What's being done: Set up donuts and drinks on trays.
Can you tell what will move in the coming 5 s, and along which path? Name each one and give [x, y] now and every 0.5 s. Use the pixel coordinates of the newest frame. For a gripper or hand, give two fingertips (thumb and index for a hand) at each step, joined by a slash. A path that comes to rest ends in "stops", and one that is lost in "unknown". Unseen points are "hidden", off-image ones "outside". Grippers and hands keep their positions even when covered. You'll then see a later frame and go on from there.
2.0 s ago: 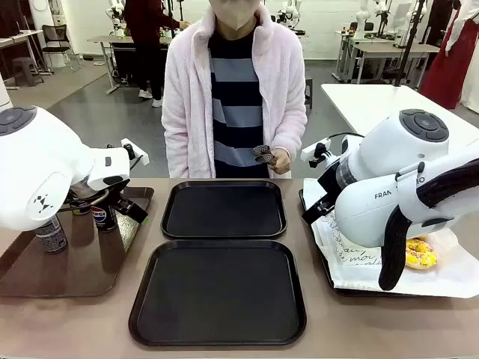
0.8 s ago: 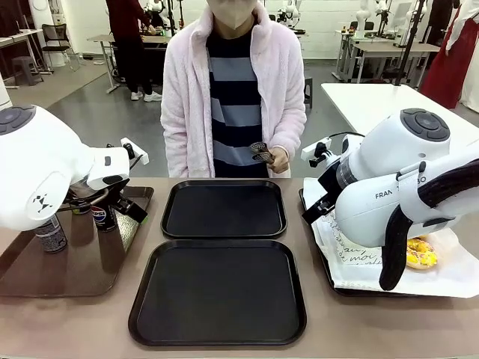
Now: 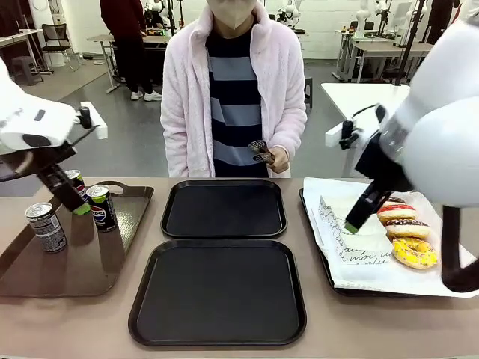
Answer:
chocolate glazed donut: [387, 206] [387, 206] [387, 206] [387, 206] [387, 206] [385, 206] [384, 206] [378, 197] [368, 181] [359, 166] [327, 153]
white paper holder with script: [343, 209] [343, 209] [343, 209] [343, 209] [343, 209] [343, 209] [343, 209] [343, 209] [343, 209] [343, 209] [292, 188]
metal tongs: [263, 152] [263, 152] [266, 152] [275, 154] [301, 159] [343, 166] [384, 174] [393, 173] [379, 165] [365, 158] [336, 152]
hand on the left: outside outside outside outside outside outside outside outside outside [322, 200]/[328, 212] [272, 179]/[276, 190]
hand on the right: [269, 150]/[267, 164] [269, 150]/[267, 164] [273, 151]/[270, 164] [283, 151]/[282, 166] [307, 153]/[312, 166] [344, 159]/[355, 167] [381, 165]/[399, 167] [388, 163]/[406, 165] [374, 157]/[390, 162] [360, 151]/[374, 158] [338, 146]/[344, 156]
robot's left gripper: [82, 211]/[64, 184] [84, 211]/[65, 184] [71, 189]/[59, 187] outside/[10, 174] outside outside outside outside outside outside [35, 204]/outside
robot's right gripper: [374, 205]/[350, 229] [374, 207]/[349, 230] [406, 208]/[389, 196] outside outside outside stops

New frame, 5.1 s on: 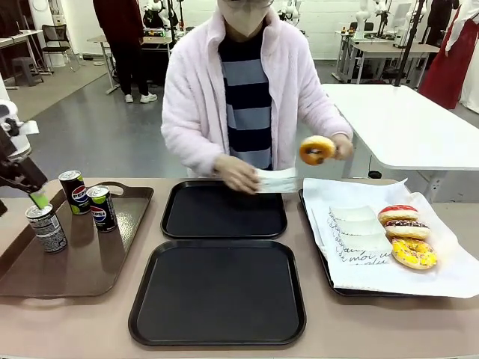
silver-labelled soda can: [46, 227] [46, 227] [46, 227] [46, 227] [46, 227] [46, 227] [46, 227] [36, 225] [18, 222] [9, 218] [32, 208]
chocolate glazed donut: [317, 150] [236, 162] [238, 186] [254, 209] [258, 212] stops
red glazed donut: [398, 215] [398, 215] [398, 215] [398, 215] [398, 215] [398, 215] [398, 215] [397, 215] [396, 214] [389, 207] [356, 175]
white paper holder with script: [275, 180] [236, 179] [240, 195] [254, 217] stops
white paper holder with script: [352, 221] [352, 221] [352, 221] [352, 221] [352, 221] [352, 221] [352, 221] [352, 221] [352, 221] [346, 216] [311, 195]
metal tongs: [328, 151] [266, 156] [273, 152] [283, 151] [285, 152] [289, 156] [293, 159] [327, 164] [381, 170] [416, 172] [376, 157]
hand on the left: [255, 172]/[259, 182] [222, 161]/[220, 174] [224, 178]/[224, 193] [224, 191]/[226, 203] [203, 171]/[202, 180] [196, 166]/[193, 172] [189, 160]/[185, 164] [193, 157]/[189, 160] [206, 154]/[202, 158] [219, 153]/[216, 157] [233, 153]/[231, 160]
hand on the right: [332, 145]/[337, 156] [284, 148]/[283, 159] [285, 149]/[284, 162] [285, 150]/[284, 164] [286, 151]/[284, 166] [289, 152]/[289, 167] [293, 152]/[294, 168] [326, 156]/[331, 172] [378, 162]/[388, 177] [413, 164]/[425, 178] [377, 152]/[382, 165]
robot's left gripper: [44, 208]/[6, 214] [52, 211]/[14, 215] [49, 211]/[11, 213] [52, 210]/[13, 212] [62, 214]/[23, 216] [63, 220]/[24, 222] [58, 228]/[37, 229] [54, 226]/[40, 227] [46, 224]/[20, 225] [7, 203]/outside [5, 201]/outside

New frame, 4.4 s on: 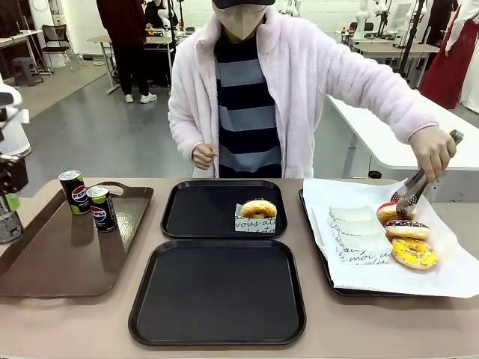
silver-labelled soda can: [5, 220] [27, 210] [50, 200] [83, 193] [133, 191] [136, 195] [107, 205] [79, 214] [134, 196] [172, 197] [178, 205]
red glazed donut: [395, 214] [362, 181] [330, 148] [291, 135] [244, 150] [231, 163] [240, 174] [249, 186] stops
white paper holder with script: [352, 221] [318, 200] [283, 179] [254, 166] [233, 165] [231, 172] [241, 183] [251, 194] stops
white paper holder with script: [359, 234] [359, 234] [359, 234] [359, 234] [359, 234] [359, 234] [359, 234] [359, 234] [359, 234] [359, 234] [349, 216]
metal tongs: [424, 175] [384, 160] [344, 145] [306, 139] [272, 145] [262, 146] [269, 143] [276, 140] [275, 139] [286, 140] [300, 140]
hand on the left: [216, 153]/[213, 156] [230, 153]/[228, 159] [244, 153]/[244, 163] [243, 153]/[244, 164] [220, 153]/[222, 164] [206, 153]/[207, 162] [198, 152]/[197, 160] [190, 151]/[188, 157] [188, 148]/[185, 152] [233, 148]/[231, 156] [272, 149]/[272, 160]
hand on the right: [421, 166]/[433, 180] [385, 154]/[391, 168] [349, 142]/[348, 155] [314, 136]/[310, 149] [282, 140]/[278, 152] [270, 142]/[266, 153] [271, 141]/[267, 154] [272, 140]/[268, 154] [269, 140]/[266, 154] [276, 140]/[274, 154] [288, 140]/[288, 152]
robot's left gripper: [11, 207]/outside [4, 200]/outside [29, 196]/outside [114, 190]/[88, 188] [159, 190]/[137, 188] [179, 190]/[158, 188] [113, 210]/[91, 203] [87, 216]/[64, 210] [150, 191]/[129, 185] [188, 195]/[170, 191] [188, 210]/[170, 206]

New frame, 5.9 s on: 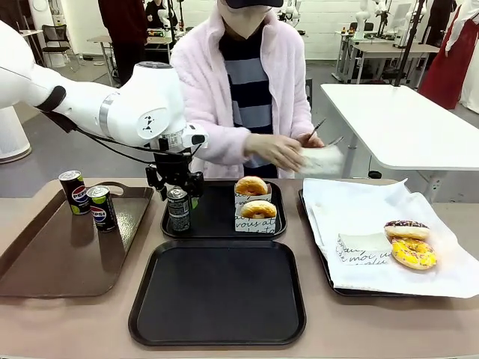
chocolate donut with sprinkles: [407, 230] [407, 230] [407, 230] [405, 227] [394, 212] [283, 125] [226, 136] [227, 143] [248, 196] [265, 267] [256, 300]
white paper holder with script: [320, 160] [227, 148] [219, 146] [220, 147] [222, 148] [224, 153] [225, 153] [230, 158] [252, 211] [265, 283] [256, 315]
metal tongs: [318, 140] [347, 160] [407, 171] [435, 182] [418, 173] [311, 121] [264, 128] [280, 127] [295, 135] [307, 144] [305, 147]
hand on the left: [302, 146]/[305, 162] [212, 138]/[214, 149] [204, 135]/[207, 147] [205, 136]/[207, 148] [206, 138]/[208, 150] [209, 138]/[210, 152] [207, 136]/[209, 148] [209, 145]/[212, 157] [229, 189]/[230, 211] [244, 250]/[242, 280] [231, 251]/[228, 276]
hand on the right: [305, 140]/[311, 149] [337, 151]/[347, 163] [404, 159]/[422, 171] [432, 169]/[447, 189] [420, 161]/[435, 176] [326, 116]/[328, 125] [272, 120]/[269, 132] [280, 129]/[278, 144] [290, 136]/[287, 151] [298, 140]/[295, 155] [296, 141]/[293, 158]
robot's left gripper: [194, 206]/[166, 199] [161, 207]/[128, 197] [36, 259]/[11, 242] [25, 256]/outside [27, 258]/[2, 241] [35, 250]/[10, 235] [103, 182]/[72, 178] [111, 174]/[79, 171] [111, 173]/[79, 171] [115, 178]/[80, 179] [116, 186]/[80, 186]

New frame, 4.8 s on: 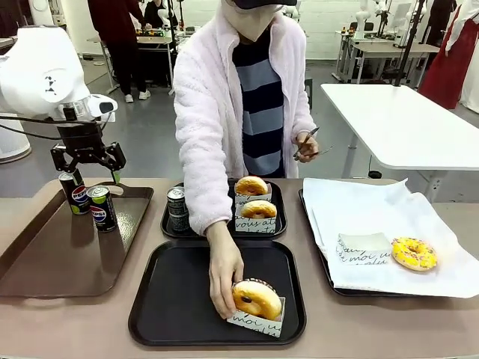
black and green Pepsi can: [102, 209] [102, 209] [102, 209] [102, 208] [103, 204] [104, 200] [86, 202] [66, 210] [65, 211] [99, 200] [146, 225]
yellow donut with sprinkles: [414, 253] [414, 253] [414, 253] [414, 253] [414, 253] [414, 253] [414, 253] [414, 253] [414, 253] [396, 234] [288, 157]
white paper holder with script: [364, 249] [364, 249] [364, 249] [364, 249] [364, 249] [364, 249] [361, 233] [285, 171] [224, 142] [218, 142] [228, 145]
metal tongs: [311, 146] [296, 148] [283, 151] [284, 150] [300, 149] [316, 148] [326, 148] [347, 165] [384, 200] [383, 202] [310, 149]
hand on the left: [239, 280]/[234, 310] [220, 208]/[218, 225] [200, 151]/[202, 159] [201, 158]/[205, 167] [264, 183]/[273, 196] [328, 208]/[340, 225] [350, 218]/[358, 236] [272, 167]/[273, 179] [210, 137]/[212, 147] [203, 135]/[207, 146] [212, 138]/[218, 150]
hand on the right: [301, 140]/[299, 156] [288, 144]/[286, 160] [276, 147]/[273, 162] [274, 146]/[269, 161] [288, 145]/[284, 161] [302, 145]/[299, 160] [313, 144]/[308, 160] [333, 152]/[338, 169] [365, 186]/[381, 198] [368, 193]/[382, 200] [316, 144]/[320, 153]
robot's left gripper: [116, 183]/[81, 184] [115, 191]/[80, 191] [115, 200]/[81, 200] [115, 204]/[81, 203] [102, 206]/[100, 206] [108, 203]/[98, 203] [97, 196]/[75, 194] [73, 205]/[49, 203] [74, 207]/[51, 204] [111, 193]/[88, 187] [156, 228]/[136, 217]

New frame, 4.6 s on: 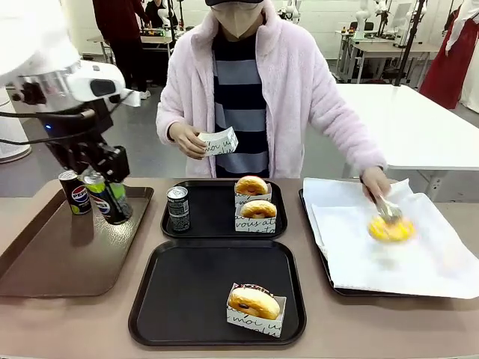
black and green Pepsi can: [107, 197] [156, 232] [185, 245] [164, 255] [133, 266] [138, 266] [178, 256] [183, 258] stops
yellow donut with sprinkles: [391, 229] [262, 139] [238, 142] [243, 183] [250, 227] [254, 254] stops
white paper holder with script: [218, 142] [231, 145] [241, 159] [247, 196] [252, 239] [255, 264] stops
metal tongs: [381, 200] [292, 136] [286, 114] [294, 118] [300, 125] [297, 135] [282, 144] [274, 144] [279, 146] [289, 147] [292, 148]
hand on the left: [203, 135]/[207, 146] [215, 138]/[221, 151] [221, 156]/[226, 168] [224, 158]/[226, 168] [226, 156]/[226, 164] [210, 151]/[209, 157] [185, 144]/[184, 151] outside outside outside outside
hand on the right: [367, 192]/[380, 198] [303, 132]/[305, 142] [300, 123]/[296, 134] [302, 128]/[297, 140] [301, 133]/[295, 146] [292, 138]/[286, 153] [274, 142]/[270, 157] [267, 142]/[263, 157] [271, 143]/[267, 158] [280, 144]/[275, 160] [283, 145]/[278, 160]
robot's left gripper: [120, 196]/[98, 189] [166, 235]/[147, 224] [196, 246]/[177, 234] [188, 257]/[171, 245] [96, 294]/[89, 269] [153, 260]/[139, 242] [188, 260]/[172, 246] [193, 261]/[176, 248] [192, 266]/[173, 252] [198, 264]/[170, 244] [195, 253]/[165, 233]

